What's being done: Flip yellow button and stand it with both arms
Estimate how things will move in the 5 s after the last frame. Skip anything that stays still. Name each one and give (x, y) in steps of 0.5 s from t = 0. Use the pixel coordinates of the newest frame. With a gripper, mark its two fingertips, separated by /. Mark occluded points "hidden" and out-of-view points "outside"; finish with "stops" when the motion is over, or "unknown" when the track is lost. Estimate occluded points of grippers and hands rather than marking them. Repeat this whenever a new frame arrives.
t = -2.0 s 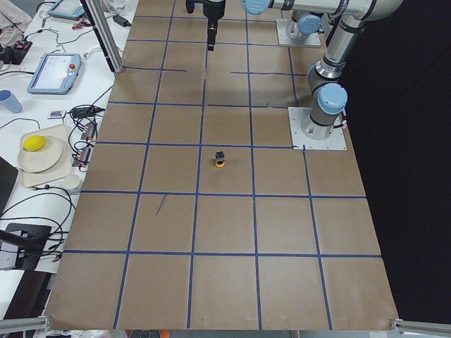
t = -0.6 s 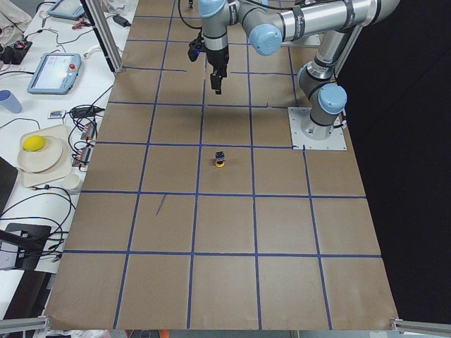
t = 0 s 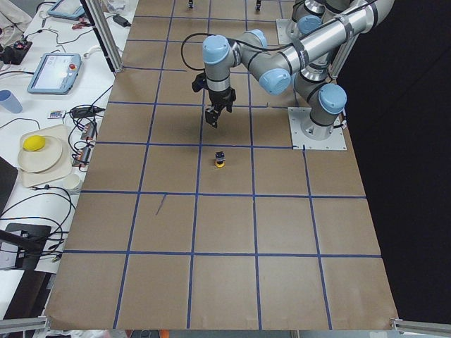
yellow push button with black body: (220, 159) (220, 159) (220, 159) (220, 159) (220, 159) (220, 159) (220, 159) (220, 159) (219, 150) (217, 136) (216, 126)
robot's left gripper: (216, 127)/(229, 113) (216, 146)/(234, 136) (213, 155)/(232, 148) (210, 158)/(230, 151) (212, 159)/(231, 152) (212, 159)/(231, 153) (212, 159)/(230, 153) (213, 159)/(229, 154) (215, 158)/(223, 156) (210, 145)/(218, 142) (216, 111)/(223, 105)
robot's right gripper: outside outside outside outside outside outside outside outside (232, 0)/outside stops

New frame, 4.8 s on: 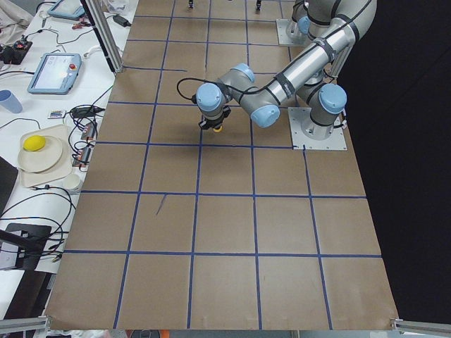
robot's left gripper: (213, 126)/(221, 121) (222, 82)/(227, 74) (228, 42)/(231, 34) (230, 11)/(232, 1) (225, 0)/outside outside (224, 0)/outside (223, 0)/outside (224, 1)/outside (224, 1)/outside (224, 6)/outside
robot's right gripper: (230, 2)/outside outside outside outside outside outside outside outside outside stops

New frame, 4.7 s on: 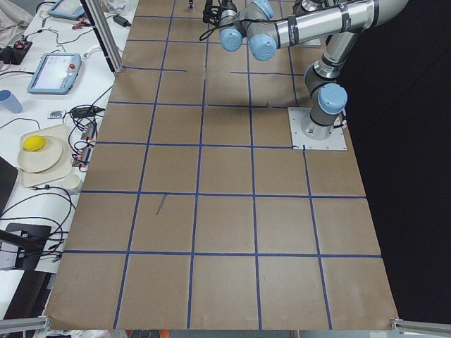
robot's left gripper: (224, 1)/outside (223, 8)/outside (226, 14)/outside (227, 28)/(231, 6) (224, 49)/(227, 28) (215, 64)/(220, 48) (213, 66)/(220, 52) stops

